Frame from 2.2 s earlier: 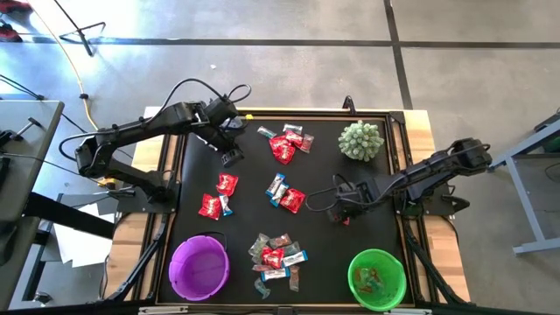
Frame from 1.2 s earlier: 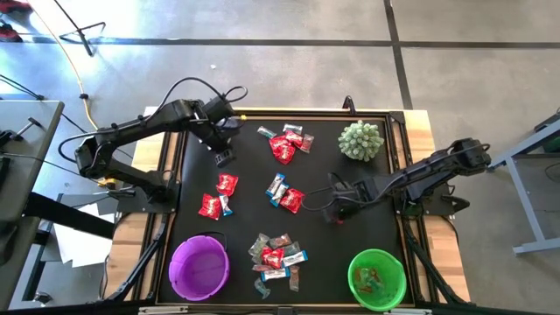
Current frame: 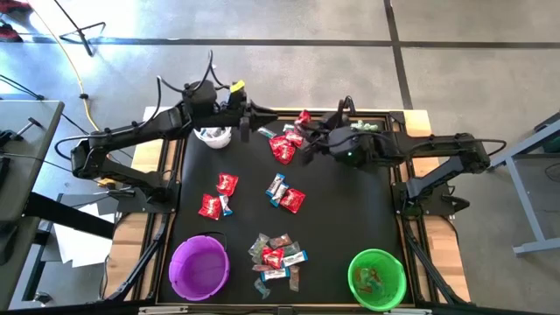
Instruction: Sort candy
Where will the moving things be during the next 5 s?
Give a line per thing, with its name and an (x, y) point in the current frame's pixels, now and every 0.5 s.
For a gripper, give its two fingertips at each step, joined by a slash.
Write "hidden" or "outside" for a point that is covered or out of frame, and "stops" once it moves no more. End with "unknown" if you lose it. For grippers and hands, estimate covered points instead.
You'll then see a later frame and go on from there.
red candy packet: (303, 119) (295, 115) (290, 114) (289, 112) (288, 110) (288, 108) (290, 108) (291, 107) (288, 107) stops
left gripper: (277, 118)/(277, 115) (281, 119)/(282, 115) (287, 118)/(288, 113) (289, 116)/(290, 111) (288, 114)/(288, 109) (287, 113)/(287, 107) (286, 114)/(284, 104) (285, 113)/(283, 101) (287, 114)/(285, 102) (289, 115)/(287, 105) (288, 113)/(288, 108)
right gripper: (299, 127)/(301, 123) (292, 123)/(294, 120) (287, 121)/(289, 118) (286, 120)/(287, 117) (286, 120)/(288, 116) (288, 119)/(289, 116) (290, 120)/(292, 116) (292, 118)/(294, 115) (288, 118)/(290, 115) (285, 120)/(287, 116) (283, 126)/(290, 116)

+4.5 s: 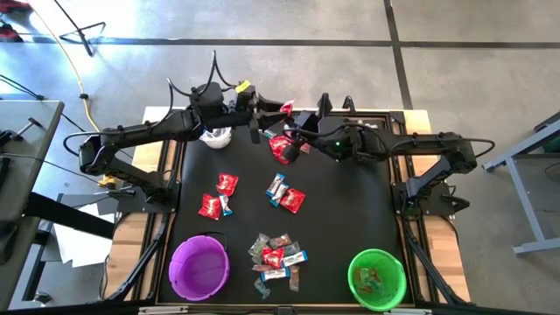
red candy packet: (286, 109) (286, 111) (276, 122) (241, 162) (203, 221) (198, 263) (203, 268) (210, 265) stops
left gripper: (289, 115)/(287, 105) (288, 113)/(288, 108) (276, 123)/(276, 120) (239, 162)/(240, 160) (202, 219)/(205, 218) (198, 264)/(202, 263) (202, 271)/(206, 269) (204, 271)/(218, 263) (208, 241)/(223, 237) (232, 187)/(241, 180) (239, 157)/(246, 148)
right gripper: (285, 120)/(287, 116) (283, 125)/(290, 116) (296, 135)/(305, 121) (326, 152)/(332, 139) (338, 171)/(341, 156) (339, 172)/(343, 157) (339, 172)/(343, 157) (339, 172)/(342, 157) (332, 170)/(336, 155) (308, 174)/(311, 160) (292, 187)/(295, 173)

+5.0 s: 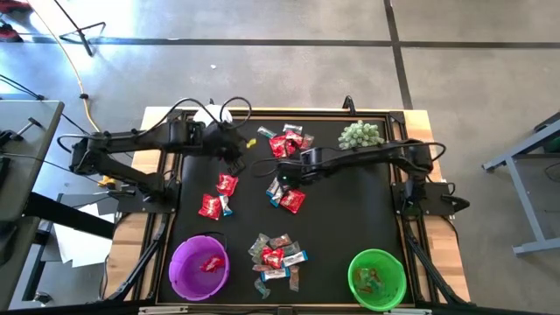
red candy packet: (292, 200) (292, 200) (292, 201) (292, 201) (296, 203) (299, 194) hidden (278, 129) (279, 124) (274, 121) (273, 121)
left gripper: (240, 155)/(246, 146) (240, 147)/(245, 139) (240, 143)/(245, 135) (240, 143)/(246, 135) (241, 143)/(246, 135) (242, 141)/(248, 133) (261, 138)/(262, 129) (274, 127)/(273, 117) stops
right gripper: (291, 188)/(294, 174) (290, 199)/(294, 185) (290, 205)/(294, 192) (290, 204)/(294, 194) (294, 202)/(296, 197) (296, 191)/(298, 188) (292, 168)/(294, 165) (282, 142)/(283, 138) (278, 132)/(279, 128) stops

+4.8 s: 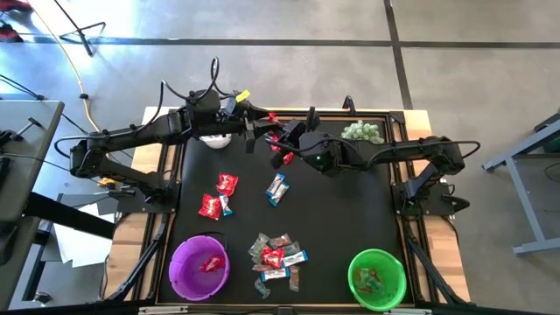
red candy packet: (273, 121) (273, 123) (274, 123) (261, 132) (242, 152) (206, 213) (206, 239) (209, 261) (211, 274) stops
left gripper: (277, 126)/(271, 113) (277, 124)/(276, 120) (277, 125)/(277, 122) (262, 132)/(262, 129) (242, 151)/(243, 149) (206, 208)/(209, 207) (203, 240)/(207, 238) (199, 253)/(210, 248) (209, 240)/(223, 233) (233, 193)/(244, 185) (242, 150)/(247, 141)
right gripper: (274, 129)/(276, 126) (274, 130)/(276, 127) (271, 135)/(280, 123) (282, 146)/(290, 135) (293, 158)/(299, 145) (298, 167)/(303, 154) (297, 173)/(301, 160) (297, 175)/(301, 162) (295, 168)/(300, 155) (292, 156)/(296, 143) (291, 152)/(293, 139)

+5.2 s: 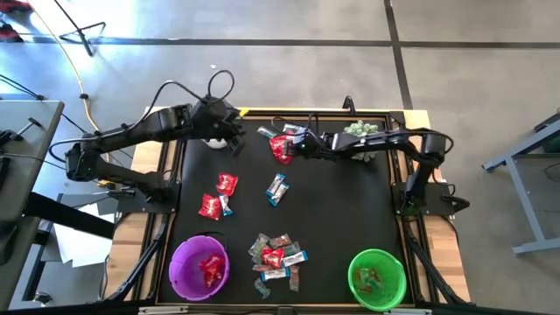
red candy packet: (294, 138) hidden (294, 138) (295, 139) (296, 140) (296, 141) (296, 140) (294, 136) (283, 114) (270, 98) (265, 96)
left gripper: (242, 135)/(245, 127) (237, 124)/(241, 116) (237, 121)/(241, 112) (241, 115)/(243, 105) (243, 112)/(244, 103) (245, 111)/(244, 102) (246, 110)/(244, 102) (248, 112)/(246, 103) (251, 109)/(248, 101) (258, 99)/(254, 93) (262, 94)/(259, 87)
right gripper: (291, 152)/(293, 139) (291, 149)/(295, 136) (291, 147)/(297, 135) (291, 146)/(299, 135) (292, 144)/(299, 136) (293, 142)/(298, 138) (294, 141)/(297, 137) (293, 136)/(296, 132) (283, 116)/(285, 113) (272, 103)/(274, 100) (267, 103)/(269, 100)

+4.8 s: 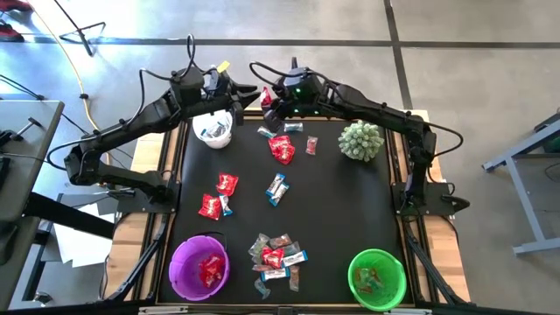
red candy packet: (266, 98) (264, 94) (264, 92) (265, 93) (257, 106) (244, 125) (235, 171) (227, 218) (217, 257) (206, 267) (198, 275)
left gripper: (261, 94)/(257, 88) (263, 94)/(260, 85) (266, 92)/(264, 86) (266, 91)/(265, 88) (258, 102)/(258, 100) (246, 122)/(246, 118) (235, 168)/(237, 165) (225, 215)/(227, 212) (214, 253)/(218, 251) (205, 261)/(211, 258) (197, 267)/(206, 263)
right gripper: (268, 104)/(270, 101) (265, 102)/(267, 98) (264, 101)/(266, 97) (265, 103)/(269, 94) (279, 113)/(285, 100) (303, 127)/(308, 114) (321, 173)/(326, 161) (338, 218)/(345, 208) (354, 256)/(361, 248) (360, 265)/(369, 257) (365, 272)/(374, 264)

